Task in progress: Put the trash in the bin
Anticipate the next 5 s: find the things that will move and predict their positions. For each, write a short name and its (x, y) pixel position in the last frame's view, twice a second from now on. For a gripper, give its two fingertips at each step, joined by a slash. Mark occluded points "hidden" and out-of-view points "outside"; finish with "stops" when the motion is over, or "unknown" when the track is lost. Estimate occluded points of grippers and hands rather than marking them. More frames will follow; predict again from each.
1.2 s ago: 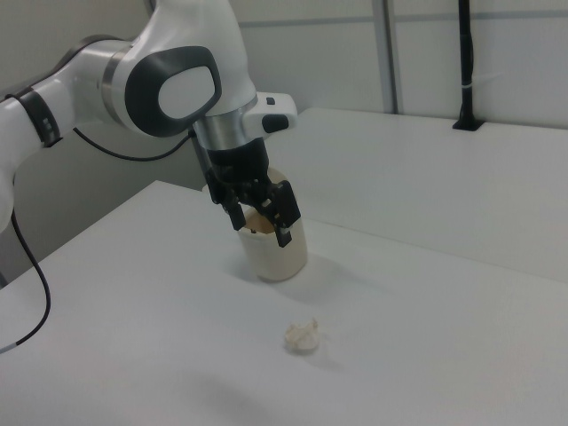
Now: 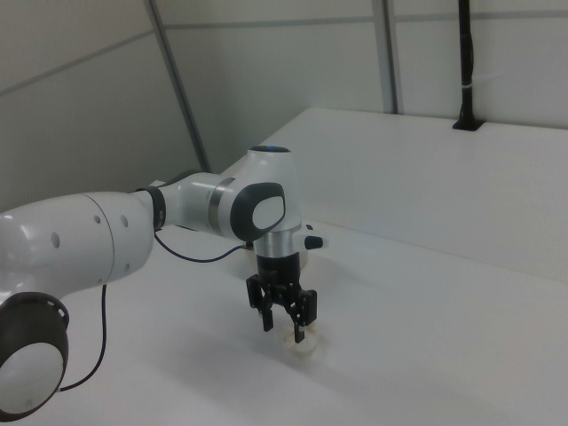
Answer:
crumpled white paper: (303, 336) (305, 329) (307, 321) (289, 260) (274, 211) hidden hidden hidden hidden hidden hidden
gripper: (300, 340)/(270, 329) (307, 339)/(294, 335) (313, 330)/(312, 329) (296, 265)/(295, 265) (276, 196)/(273, 195) (274, 207)/(252, 202) (297, 217)/(262, 206) (255, 229)/(219, 217) (264, 242)/(227, 229) (271, 244)/(232, 231) (269, 240)/(231, 227)

